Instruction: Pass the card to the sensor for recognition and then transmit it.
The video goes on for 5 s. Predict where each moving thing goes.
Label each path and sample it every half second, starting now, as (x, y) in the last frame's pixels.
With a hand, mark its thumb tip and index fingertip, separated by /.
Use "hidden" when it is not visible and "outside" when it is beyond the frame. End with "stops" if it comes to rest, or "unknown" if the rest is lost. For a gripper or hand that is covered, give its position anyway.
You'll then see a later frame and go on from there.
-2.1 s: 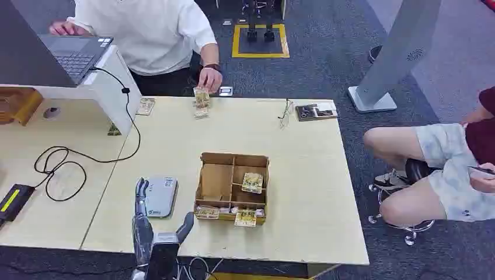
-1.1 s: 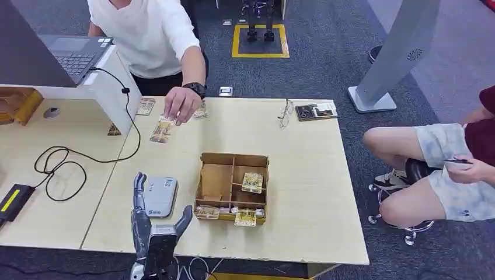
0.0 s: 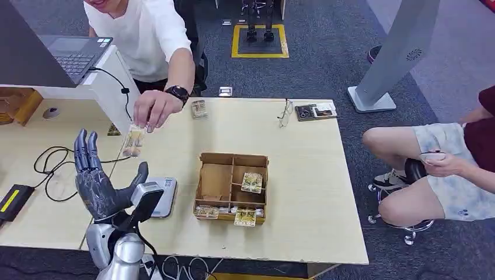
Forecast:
pale printed card: (134, 142) (132, 151) (129, 151) (134, 154) (139, 157) (152, 165) (168, 172) (166, 172) (159, 180) (161, 181) (155, 179)
round black and white device: (432, 156) (431, 156) (427, 156) (433, 161) (439, 166) (441, 172) (432, 180) (420, 184) stops
robot hand: (144, 163)/(94, 132) (140, 162)/(100, 136) (132, 159)/(118, 145) (133, 162)/(122, 153) (134, 165)/(126, 161) (145, 173)/(138, 172) (160, 178)/(155, 176) (157, 175)/(155, 172) (152, 181)/(149, 179) (154, 182)/(151, 180) (150, 181)/(148, 178)
human hand with wristwatch: (136, 122)/(140, 127) (133, 131)/(138, 137) (135, 132)/(140, 138) (163, 125)/(168, 132) (192, 118)/(195, 125) (210, 114)/(212, 121) stops
human hand on the right: (435, 152)/(425, 161) (433, 152)/(423, 160) (429, 152)/(418, 161) (435, 157)/(423, 166) (441, 162)/(429, 170) (442, 168)/(431, 177) (431, 174)/(423, 185) (420, 178)/(412, 189) stops

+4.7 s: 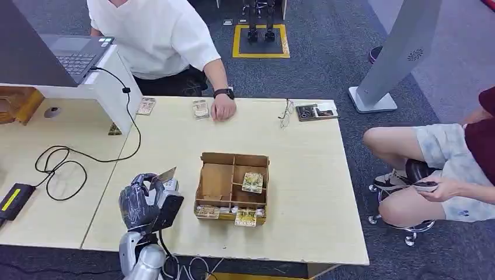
pale printed card: (163, 177) (150, 180) (151, 182) (161, 185) (171, 188) (171, 188) (169, 188) (154, 188) (130, 187) (139, 174) (155, 157)
round black and white device: (425, 186) (421, 185) (414, 187) (411, 190) (408, 193) (404, 194) (400, 196) (402, 192) (407, 182) (411, 174) (415, 166)
robot hand: (156, 179)/(155, 176) (145, 183)/(142, 180) (147, 184)/(143, 181) (157, 188)/(153, 184) (166, 193)/(162, 188) (167, 193)/(163, 188) (165, 193)/(160, 188) (149, 193)/(144, 191) (125, 193)/(119, 196) (134, 186)/(129, 183) (153, 177)/(147, 167)
human hand with wristwatch: (211, 114)/(214, 120) (211, 114)/(214, 120) (211, 114)/(214, 121) (212, 114)/(214, 120) (212, 114)/(214, 120) (212, 114)/(214, 120) (203, 113)/(206, 119) (172, 129)/(178, 136) (130, 155)/(141, 166) (138, 153)/(145, 162) (158, 143)/(161, 151)
human hand on the right: (421, 180)/(415, 191) (421, 179)/(412, 190) (414, 181)/(407, 192) (411, 184)/(404, 196) (410, 186)/(402, 199) (405, 187)/(398, 200) (400, 191)/(395, 203) (401, 186)/(397, 199) (406, 176)/(401, 188) (411, 168)/(404, 180) (415, 159)/(407, 173)

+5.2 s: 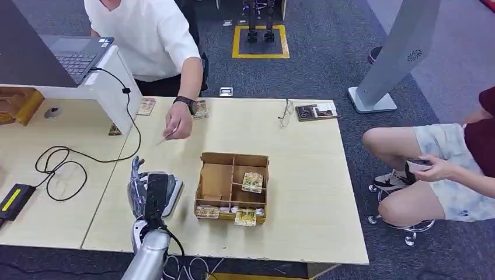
pale printed card: (166, 138) (145, 106) stops
round black and white device: (420, 164) (451, 162) (466, 157) (468, 154) (461, 157) (457, 158) (457, 152) (458, 146) (454, 144) (450, 143) (443, 143)
robot hand: (162, 173)/(142, 159) (170, 165)/(127, 137) (174, 176)/(128, 145) (191, 199)/(171, 166) (193, 214)/(192, 184) (200, 236)/(209, 202) (202, 239)/(213, 204) (205, 242)/(218, 205) (211, 238)/(220, 202) (218, 233)/(222, 197) (219, 229)/(223, 193)
human hand with wristwatch: (167, 131)/(166, 138) (137, 109)/(137, 117) (139, 101)/(140, 114) (139, 87)/(138, 111) stops
human hand on the right: (420, 157)/(414, 172) (452, 157)/(441, 163) (463, 156)/(453, 164) (464, 152)/(456, 162) (452, 155)/(451, 166) (446, 159)/(452, 166) (448, 153)/(450, 160) (450, 148)/(448, 155) (446, 145)/(445, 153) (440, 143)/(442, 152) (432, 144)/(435, 152)

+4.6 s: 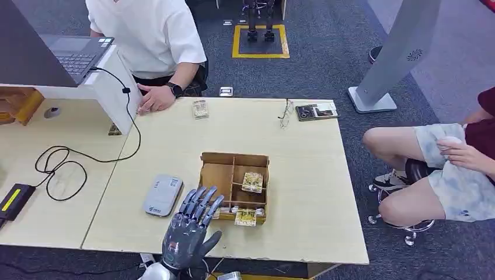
round black and white device: (449, 142) (441, 143) (433, 144) (431, 144) (432, 144) (435, 144) (438, 144) (441, 144) (442, 142) stops
robot hand: (220, 232)/(223, 196) (219, 229)/(223, 192) (218, 226)/(223, 187) (218, 222)/(223, 192) (217, 218)/(223, 204) (217, 215)/(218, 196) (217, 212)/(213, 185) (218, 209)/(208, 173) (219, 213)/(211, 175) (221, 217)/(216, 180) (222, 222)/(221, 185)
human hand on the right: (439, 142)/(441, 152) (430, 144)/(433, 152) (421, 146)/(426, 153) (419, 147)/(425, 153) (422, 147)/(429, 152) (425, 146)/(430, 153) (428, 146)/(430, 153) (431, 145)/(431, 153) (432, 143)/(432, 152) (432, 140)/(433, 149) (432, 137)/(434, 147)

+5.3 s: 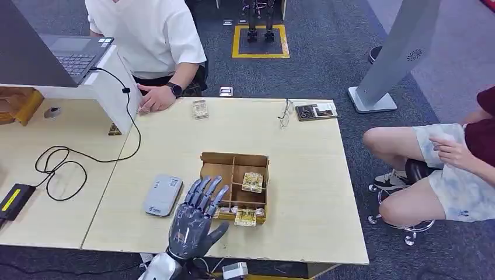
round black and white device: (442, 139) (435, 142) (431, 148) (429, 151) (424, 156) (424, 156) (425, 155) (425, 155) (426, 155) (429, 154) (435, 151)
robot hand: (227, 224)/(227, 186) (233, 227)/(237, 190) (227, 223)/(230, 184) (222, 219)/(225, 181) (222, 219)/(225, 181) (217, 218)/(220, 180) (212, 217)/(215, 181) (212, 216)/(216, 191) (212, 215)/(217, 201) (211, 215)/(217, 204) (210, 216)/(215, 205)
human hand on the right: (431, 138)/(433, 148) (425, 144)/(429, 152) (421, 151)/(425, 157) (420, 153)/(429, 159) (419, 158)/(422, 165) (417, 158)/(421, 165) (416, 157)/(421, 164) (418, 157)/(421, 164) (420, 157)/(422, 164) (423, 156)/(423, 163) (428, 154)/(425, 161)

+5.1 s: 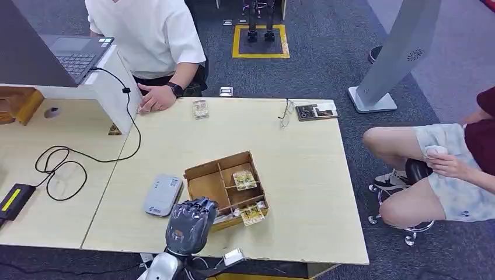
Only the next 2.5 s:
tan printed card: hidden (207, 195) (196, 187) (186, 161) (182, 148) (181, 148)
round black and white device: (436, 151) (433, 146) (417, 134) (404, 126) stops
robot hand: (210, 216)/(214, 206) (201, 200)/(205, 193) (189, 185)/(191, 179) (179, 158)/(181, 150) (178, 144)/(180, 135) (185, 144)/(184, 129)
human hand with wristwatch: (138, 85)/(141, 111) (142, 89)/(145, 103) (157, 104)/(160, 114) (172, 120)/(174, 130) (179, 128)/(184, 138) (182, 129)/(189, 139)
human hand on the right: (428, 154)/(425, 160) (426, 149)/(423, 155) (411, 137)/(408, 143) (397, 131)/(396, 137) stops

